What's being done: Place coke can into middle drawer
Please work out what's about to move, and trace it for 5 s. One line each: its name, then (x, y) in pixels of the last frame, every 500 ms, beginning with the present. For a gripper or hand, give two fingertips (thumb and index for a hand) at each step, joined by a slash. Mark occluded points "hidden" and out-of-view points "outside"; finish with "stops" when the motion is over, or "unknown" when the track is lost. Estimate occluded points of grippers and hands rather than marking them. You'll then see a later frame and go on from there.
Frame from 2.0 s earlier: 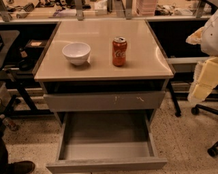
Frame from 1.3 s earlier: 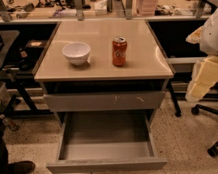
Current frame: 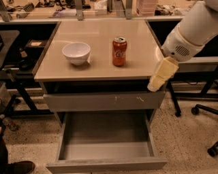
red coke can: (120, 52) (120, 52) (120, 52) (120, 52) (120, 52) (117, 51) (112, 51) (110, 51) (109, 52) (111, 53) (118, 57)
robot gripper: (151, 89)/(161, 50) (136, 83)/(150, 50) (125, 79)/(140, 50) (118, 74)/(131, 47) (113, 68)/(124, 44) (108, 66)/(118, 43) (102, 63)/(111, 42) (104, 59)/(109, 47) (104, 58)/(107, 49) (106, 59)/(109, 50) (113, 63)/(115, 54)
human hand: outside (0, 124)/(10, 122) (2, 119)/(13, 117) (3, 114)/(13, 111) (0, 114)/(5, 110) (1, 109)/(10, 104) (2, 108)/(7, 112) outside outside outside outside

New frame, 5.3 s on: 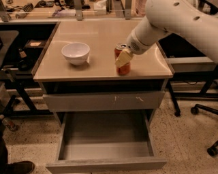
red coke can: (122, 59) (130, 65) (135, 69) (143, 91) (146, 111) (146, 114) (141, 123) (138, 127) (136, 131) (129, 138) (124, 142)
robot gripper: (117, 65)/(120, 56) (124, 72)/(127, 61) (128, 76)/(130, 65) (134, 97)/(137, 86) (138, 116)/(141, 105) (137, 120)/(140, 109) (132, 126)/(136, 117) (129, 130)/(133, 121) (127, 134)/(130, 125) (121, 139)/(124, 131) (117, 142)/(120, 134)

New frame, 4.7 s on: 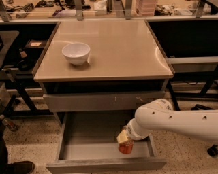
red coke can: (127, 140) (124, 142) (124, 141) (122, 137) (122, 134) (122, 133) (122, 134) (123, 133) (124, 134) (125, 135) (126, 136)
robot gripper: (119, 141)/(122, 133) (117, 142)/(120, 133) (116, 141)/(120, 133) (115, 137)/(119, 129) (115, 133)/(118, 126) (115, 132)/(118, 124) (115, 133)/(119, 125) (116, 132)/(119, 125) (117, 133)/(120, 126) (118, 134)/(121, 127) (120, 135)/(123, 128)

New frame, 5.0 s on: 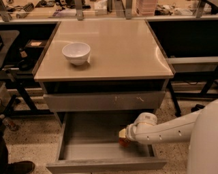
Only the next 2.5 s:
red coke can: (126, 136) (126, 139) (125, 141) stops
robot gripper: (120, 135)/(123, 128) (120, 138)/(123, 130) (120, 140)/(123, 133) stops

